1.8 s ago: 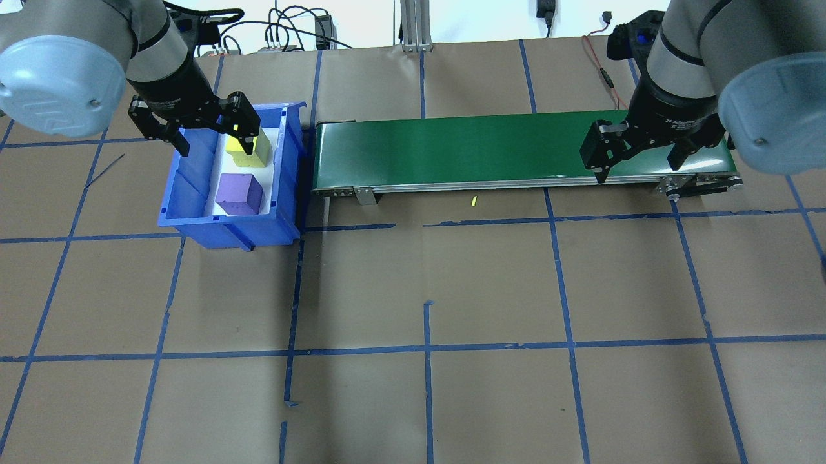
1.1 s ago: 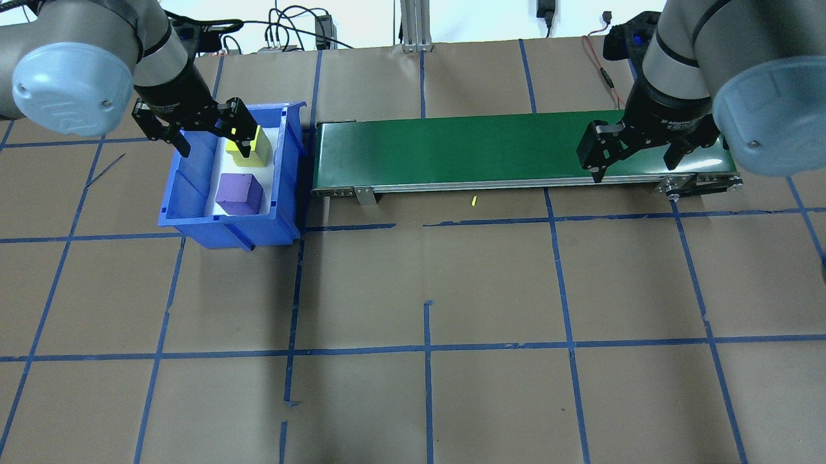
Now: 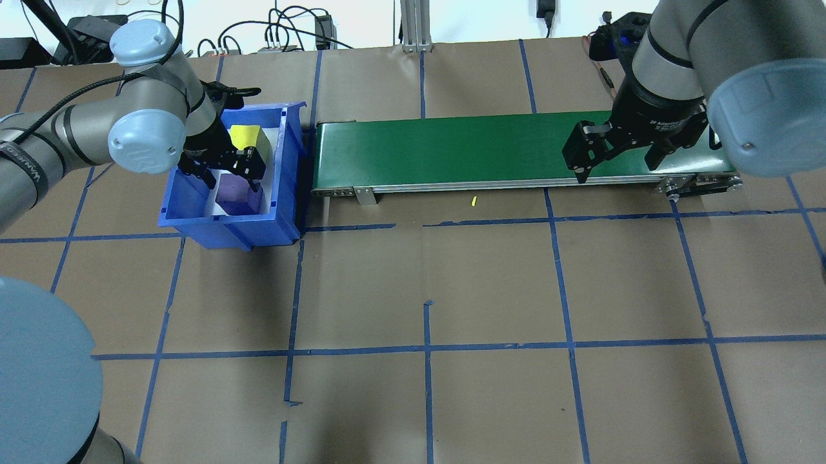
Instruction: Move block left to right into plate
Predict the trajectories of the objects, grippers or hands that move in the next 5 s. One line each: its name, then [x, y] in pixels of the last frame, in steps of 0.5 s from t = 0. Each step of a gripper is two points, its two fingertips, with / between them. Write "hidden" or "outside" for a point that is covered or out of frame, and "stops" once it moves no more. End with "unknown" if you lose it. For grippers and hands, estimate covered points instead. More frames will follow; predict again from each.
purple cube: [239, 193] [236, 188] [218, 153] [276, 134] [332, 134] [352, 139] [368, 140] [384, 139] [400, 138] [418, 138] [435, 137]
yellow cube: [249, 146] [249, 146] [249, 146] [249, 146] [249, 146] [249, 146] [249, 146] [249, 146] [249, 146] [245, 143] [233, 126]
robot's left gripper: [220, 187]/[252, 189] [228, 189]/[244, 189] [204, 148]/[222, 149] [266, 126]/[286, 125] [318, 129]/[352, 128] [316, 127]/[363, 125] [271, 108]/[323, 106] [229, 115]/[275, 116] [225, 137]/[260, 139] [238, 148]/[254, 149] [225, 130]/[243, 129]
robot's right gripper: [581, 177]/[646, 165] [579, 171]/[644, 160] [589, 161]/[655, 152] [594, 160]/[659, 153] [595, 161]/[659, 154] [595, 163]/[659, 156] [592, 166]/[656, 160] [553, 131]/[611, 137] [520, 108]/[569, 123] [489, 114]/[535, 132] [483, 115]/[527, 132]

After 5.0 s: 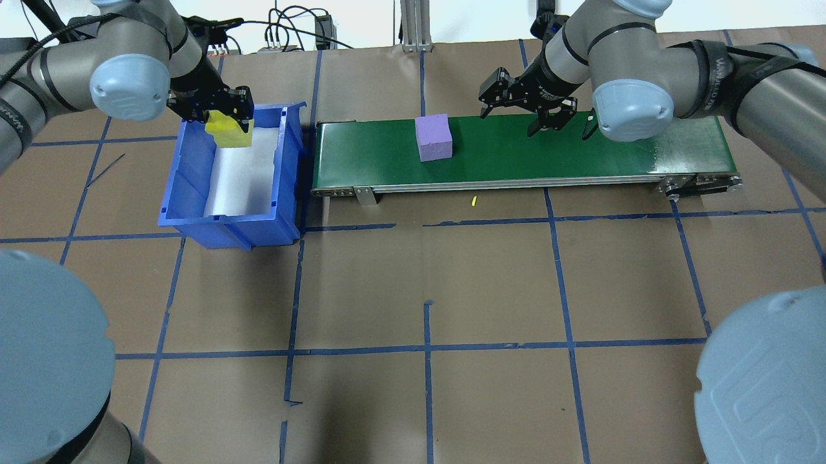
purple cube: [434, 137] [450, 137] [467, 137] [483, 136] [498, 135] [559, 121] [754, 133] hidden hidden hidden hidden
yellow cube: [230, 126] [272, 121] [313, 132] [341, 143] [357, 144] [373, 143] [390, 143] [406, 142] [423, 142] [440, 141] [458, 140]
robot's left gripper: [226, 131]/[243, 130] [262, 122]/[281, 119] [313, 132]/[342, 129] [313, 138]/[358, 135] [283, 126]/[335, 123] [188, 138]/[255, 141] [133, 148]/[207, 151] [142, 161]/[215, 163] [136, 163]/[210, 165] stops
robot's right gripper: [483, 115]/[527, 132] [479, 117]/[522, 134] [472, 119]/[515, 136] [470, 119]/[511, 135] [476, 136]/[504, 146] [538, 125]/[561, 121] [724, 129]/[750, 116] outside outside outside [752, 179]/[807, 177]

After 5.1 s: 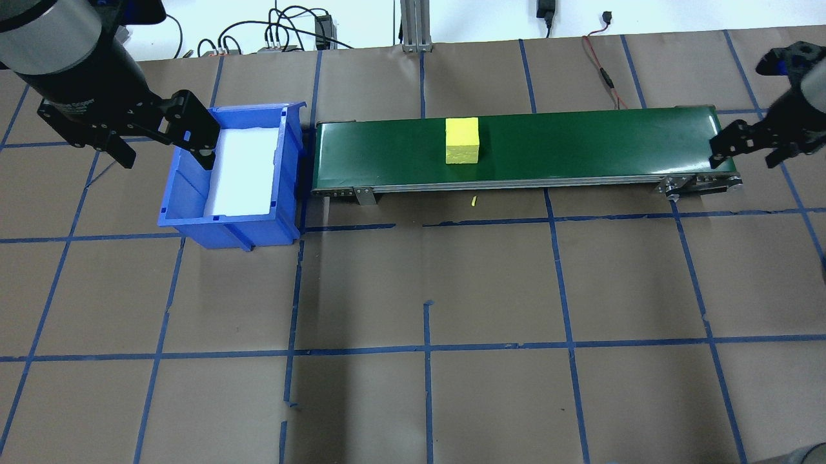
yellow cube: [462, 140] [479, 140] [496, 138] [513, 138] [530, 138] [546, 138] [603, 139] [698, 143] hidden hidden hidden
robot's right gripper: [719, 167]/[773, 166] [599, 127]/[648, 138] [542, 118]/[586, 136] [527, 121]/[568, 141] [520, 122]/[558, 142] [526, 136]/[543, 144] [583, 142]/[599, 142] [713, 155]/[731, 150] outside outside outside

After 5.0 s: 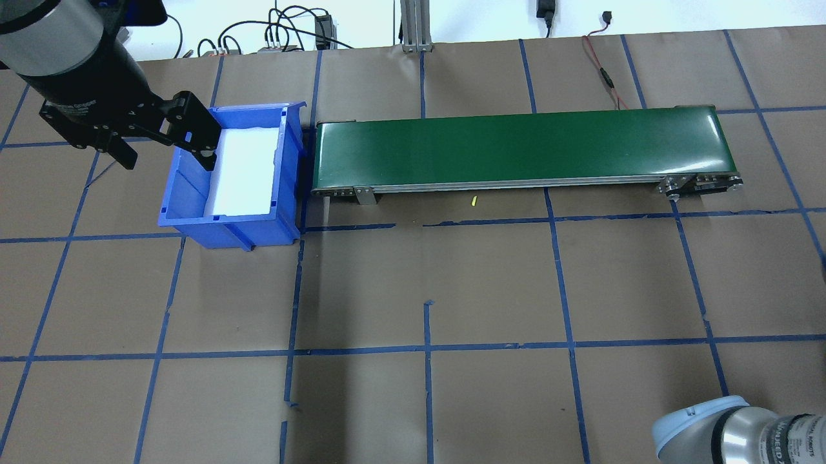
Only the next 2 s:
robot's right gripper: outside outside outside [691, 153]/[758, 153] [613, 145]/[680, 148]

